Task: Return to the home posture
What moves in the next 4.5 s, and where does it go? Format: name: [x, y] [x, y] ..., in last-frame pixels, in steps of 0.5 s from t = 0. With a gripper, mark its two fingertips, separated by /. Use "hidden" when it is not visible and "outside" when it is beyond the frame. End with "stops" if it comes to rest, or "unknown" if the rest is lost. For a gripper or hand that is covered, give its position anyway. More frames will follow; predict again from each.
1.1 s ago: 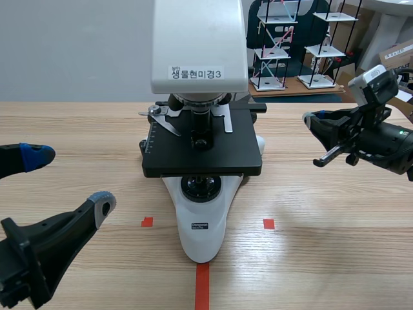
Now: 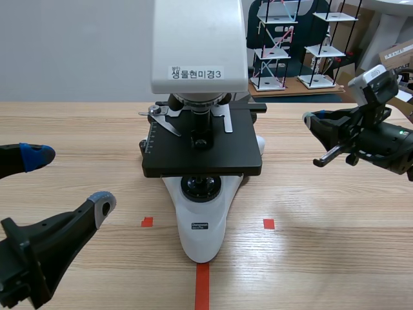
right gripper: [305, 117]/[308, 116] [325, 136]/[345, 125] [346, 155]/[381, 135] [340, 152]/[386, 122] [329, 161]/[378, 126] [323, 167]/[372, 131] [319, 170]/[367, 134] stops

